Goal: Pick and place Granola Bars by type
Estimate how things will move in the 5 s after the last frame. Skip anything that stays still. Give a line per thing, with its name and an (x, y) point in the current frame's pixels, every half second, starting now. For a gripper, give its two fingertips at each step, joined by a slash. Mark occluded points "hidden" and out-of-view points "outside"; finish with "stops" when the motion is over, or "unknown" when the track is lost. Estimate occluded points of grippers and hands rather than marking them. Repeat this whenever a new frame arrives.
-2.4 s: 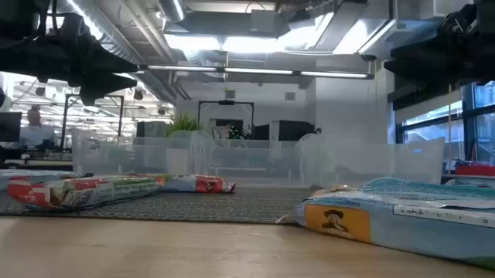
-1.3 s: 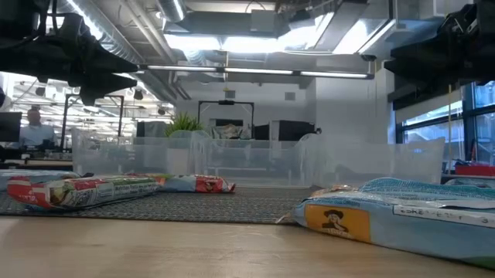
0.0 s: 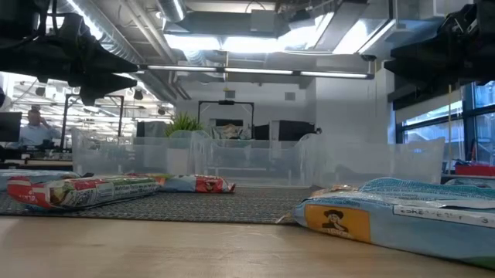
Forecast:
robot's right gripper: (388, 55)/(382, 66) (384, 58)/(381, 67) outside/(373, 4) (387, 31)/(388, 39) (465, 112)/(463, 114) (487, 141)/(487, 138) outside outside outside outside outside

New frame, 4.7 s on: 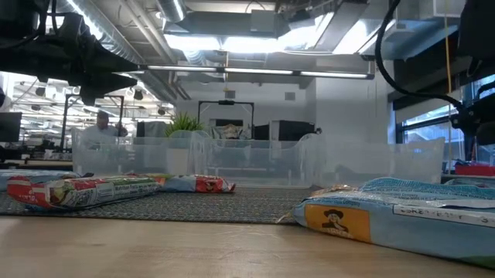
blue and yellow granola bar: hidden hidden (350, 36) (355, 78) (360, 120) (359, 149) (357, 176) stops
robot's left gripper: (137, 82)/(138, 70) (137, 82)/(138, 70) (138, 81)/(138, 69) (137, 83)/(138, 71) (137, 83)/(138, 71) (137, 83)/(138, 71) (137, 83)/(138, 71) (138, 76)/(139, 62) (138, 75)/(139, 60) (139, 70)/(138, 48) (149, 33)/(149, 14)
robot's right gripper: outside outside (333, 10)/(334, 19) (347, 42)/(349, 45) (339, 119)/(339, 118) (346, 154)/(346, 151) (347, 154)/(347, 151) (337, 89)/(341, 90) (354, 68)/(358, 72) (358, 75)/(363, 79) (356, 75)/(361, 77)

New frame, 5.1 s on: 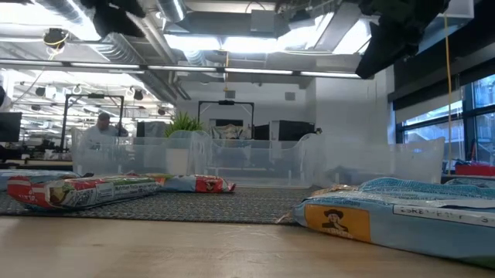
blue and orange granola bar: hidden hidden hidden hidden hidden hidden hidden (119, 72) (128, 100) (140, 136) (136, 153)
robot's left gripper: (143, 40)/(142, 22) (33, 70)/(47, 65) outside outside outside outside outside (106, 71)/(110, 72) (146, 92)/(147, 92) (141, 140)/(141, 140) (135, 156)/(134, 156)
robot's right gripper: (356, 75)/(361, 77) (353, 72)/(358, 75) (342, 62)/(346, 66) (342, 62)/(345, 65) (340, 60)/(344, 64) (340, 60)/(344, 64) (341, 60)/(344, 65) (335, 53)/(338, 59) (345, 49)/(346, 60) (349, 47)/(350, 59) (348, 46)/(350, 59)

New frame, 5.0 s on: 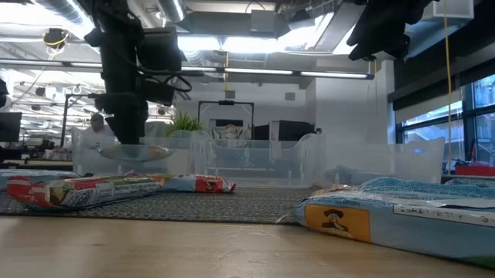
blue and orange granola bar: (136, 153) (136, 153) (134, 168) stops
blue and red granola bar: (473, 184) (473, 184) (473, 184) (473, 184) (473, 184) (473, 184) (478, 183) (414, 160) (333, 133) (268, 118) (268, 148)
robot's right gripper: (348, 46)/(350, 59) (348, 46)/(351, 59) (405, 68)/(412, 82) (471, 110)/(481, 126) (460, 149)/(472, 163) (483, 211)/(482, 208) (488, 206)/(488, 204) (403, 131)/(402, 134) (263, 47)/(266, 50) (249, 123)/(252, 123) (250, 144)/(253, 143)

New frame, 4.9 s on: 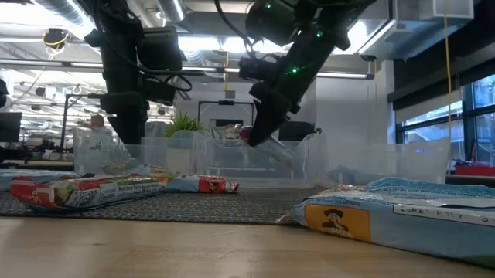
blue and orange granola bar: (136, 170) (136, 170) (136, 170) (136, 170) (136, 170) (136, 170) (136, 170) (136, 170) (136, 170) (133, 170) (122, 169)
blue and red granola bar: (268, 148) (268, 148) (252, 174) stops
clear plastic bin: (137, 158) (137, 158) (137, 158) (137, 158) (137, 158) (137, 158) (137, 158) (137, 158) (137, 158) (134, 157) (124, 156)
robot's left gripper: (137, 155)/(136, 156) (137, 155)/(136, 156) (137, 155)/(136, 156) (166, 122)/(166, 120) (198, 73)/(192, 66) (208, 52)/(197, 43) (229, 83)/(223, 74) (228, 96)/(226, 79) (210, 133)/(207, 126) (196, 184)/(191, 189) (190, 189)/(186, 191)
robot's right gripper: (250, 144)/(253, 143) (249, 145)/(251, 144) (248, 145)/(252, 144) (254, 124)/(258, 124) (276, 70)/(279, 75) (295, 79)/(297, 83) (329, 52)/(328, 57) (332, 34)/(331, 41) stops

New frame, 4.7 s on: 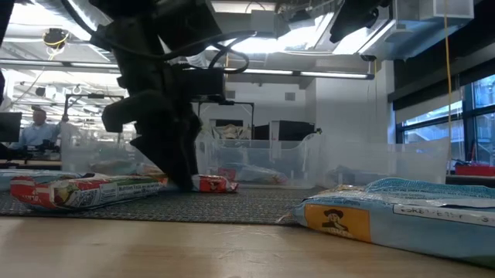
blue and red granola bar: (191, 184) (189, 182) (203, 122) (230, 127) (246, 131) (247, 134) (247, 136) (248, 145) (249, 155) (249, 161) (251, 161)
robot's left gripper: (195, 186)/(189, 190) (189, 187)/(186, 188) (216, 125)/(215, 123) (255, 103)/(257, 102) (253, 137)/(255, 137) (254, 136)/(255, 135) (253, 136)/(255, 135) (251, 131)/(255, 130) (147, 93)/(153, 86) (23, 91)/(33, 89) (20, 127)/(33, 132)

